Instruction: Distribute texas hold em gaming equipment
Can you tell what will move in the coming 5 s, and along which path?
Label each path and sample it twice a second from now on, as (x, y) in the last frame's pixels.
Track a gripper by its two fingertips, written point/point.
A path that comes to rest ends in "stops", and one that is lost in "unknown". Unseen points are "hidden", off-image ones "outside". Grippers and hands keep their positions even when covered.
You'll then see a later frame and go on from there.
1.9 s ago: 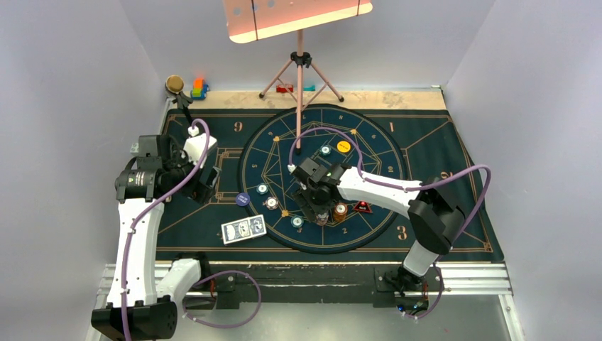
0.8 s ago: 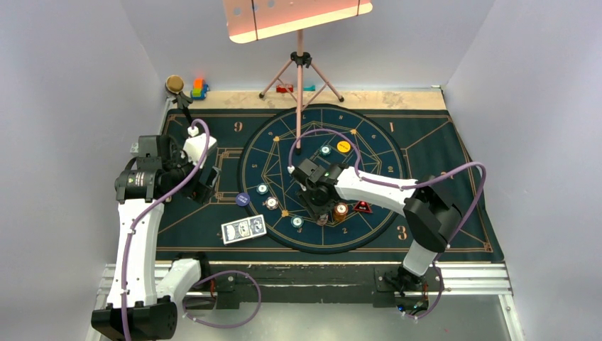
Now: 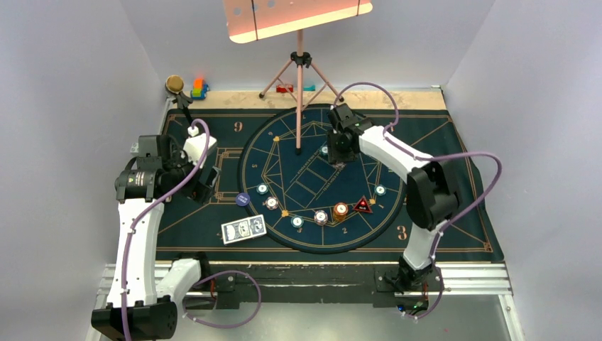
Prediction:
pink and white poker chip stack: (322, 218) (322, 218) (322, 218) (322, 218) (322, 218) (322, 218) (322, 218) (324, 216) (342, 201) (361, 187) (366, 182)
robot's right gripper: (332, 163)/(343, 162) (332, 159)/(342, 159) (331, 157)/(348, 157) (322, 147)/(343, 145) (301, 208)/(322, 194) (308, 219)/(328, 205) (312, 223)/(327, 211) (316, 221)/(324, 214) (317, 206)/(327, 200) (353, 173)/(365, 173) (358, 184)/(369, 184)

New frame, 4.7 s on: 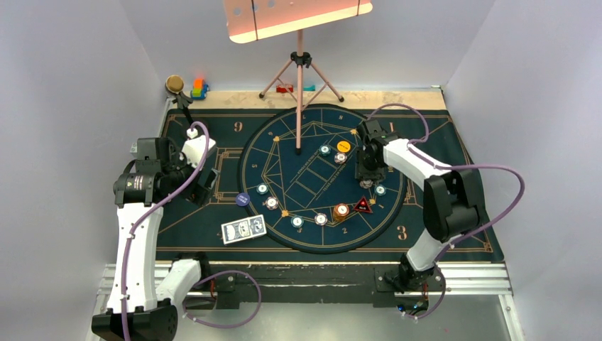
orange poker chip stack: (341, 210) (341, 210) (341, 210) (341, 210) (341, 210) (341, 210) (341, 207) (340, 203) (340, 199) (314, 186) (293, 186)
robot's right gripper: (359, 181)/(370, 182) (359, 184)/(369, 184) (360, 184)/(370, 185) (358, 172)/(378, 174) (322, 187)/(348, 181) (333, 208)/(359, 202) (331, 209)/(350, 205) (335, 210)/(346, 207) (331, 200)/(342, 197) (301, 184)/(311, 181) (279, 184)/(289, 181)

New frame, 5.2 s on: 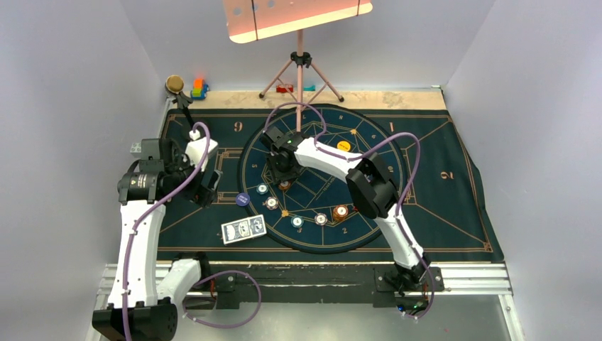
robot's right gripper: (277, 185)/(287, 182) (275, 186)/(285, 182) (264, 186)/(284, 178) (298, 181)/(324, 172) (322, 208)/(347, 199) (328, 211)/(348, 204) (331, 211)/(345, 206) (333, 210)/(343, 207) (330, 213)/(352, 205) (332, 217)/(352, 210) (335, 219)/(347, 214)

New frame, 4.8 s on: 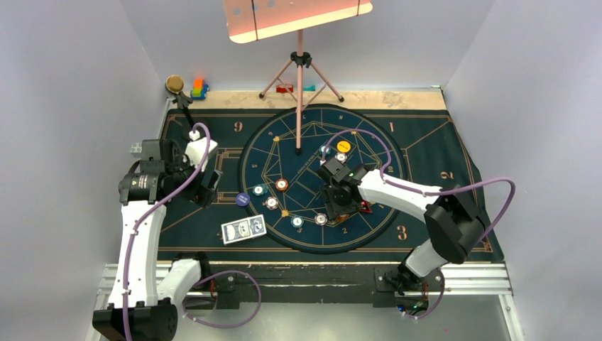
orange poker chip stack: (343, 214) (342, 198) (339, 182) (328, 169) stops
robot's right gripper: (333, 217)/(348, 213) (337, 217)/(347, 213) (335, 176)/(346, 174) (322, 170)/(333, 168) (316, 168)/(333, 165) (317, 175)/(340, 171) (330, 211)/(354, 206) (327, 215)/(344, 211) (331, 215)/(347, 211) (332, 217)/(345, 214) (336, 214)/(347, 212)

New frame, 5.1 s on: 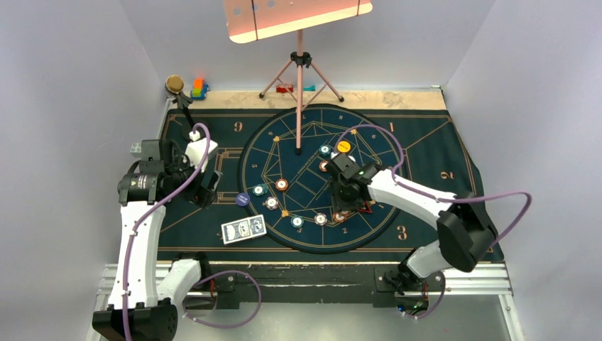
orange poker chip stack: (345, 211) (365, 222) stops
deck of playing cards: (244, 229) (244, 229) (244, 229) (244, 229) (244, 229) (244, 229) (251, 211) (256, 198) stops
robot's left gripper: (191, 181)/(216, 196) (193, 181)/(218, 196) (214, 197)/(230, 219) (226, 213)/(233, 238) (235, 214)/(239, 240) (237, 216)/(240, 240) (237, 217)/(239, 236) (250, 185)/(255, 205) stops
robot's right gripper: (337, 210)/(349, 209) (358, 219)/(370, 221) (351, 214)/(376, 220) (345, 184)/(372, 190) (342, 178)/(370, 183) (340, 174)/(367, 178) (322, 178)/(346, 181) (279, 191)/(294, 190) (266, 191)/(278, 192) (256, 193)/(264, 194) (259, 193)/(260, 194)

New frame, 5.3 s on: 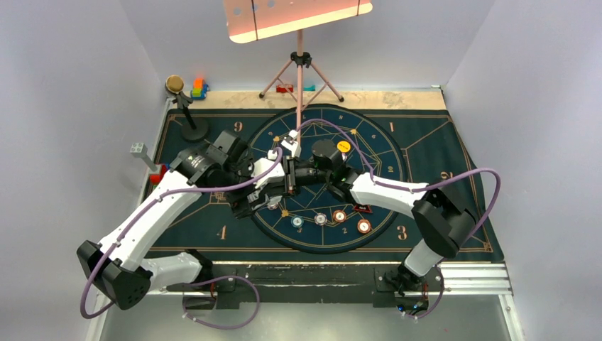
deck of playing cards: (261, 197) (258, 198) (258, 201) (258, 205) (257, 208) (255, 211) (253, 213) (249, 216) (249, 215) (252, 213) (255, 210)
single blue-backed playing card: hidden hidden hidden (269, 195) (271, 192) (274, 189) (286, 171) (254, 179) (250, 184) hidden hidden
robot's left gripper: (245, 186)/(253, 214) (246, 192)/(251, 212) (243, 197)/(249, 217) (243, 201)/(248, 221) (242, 205)/(247, 225) (241, 207)/(246, 227) (239, 210)/(244, 230) (234, 211)/(239, 232) (234, 212)/(239, 233) (235, 210)/(240, 231) (237, 207)/(243, 227)
robot's right gripper: (259, 196)/(261, 197) (259, 194)/(261, 195) (259, 197)/(268, 199) (264, 198)/(271, 199) (272, 192)/(277, 193) (278, 186)/(280, 186) (292, 162)/(293, 162) (253, 178)/(253, 178) (239, 180)/(252, 182) (259, 153)/(276, 153) (267, 182)/(282, 182)

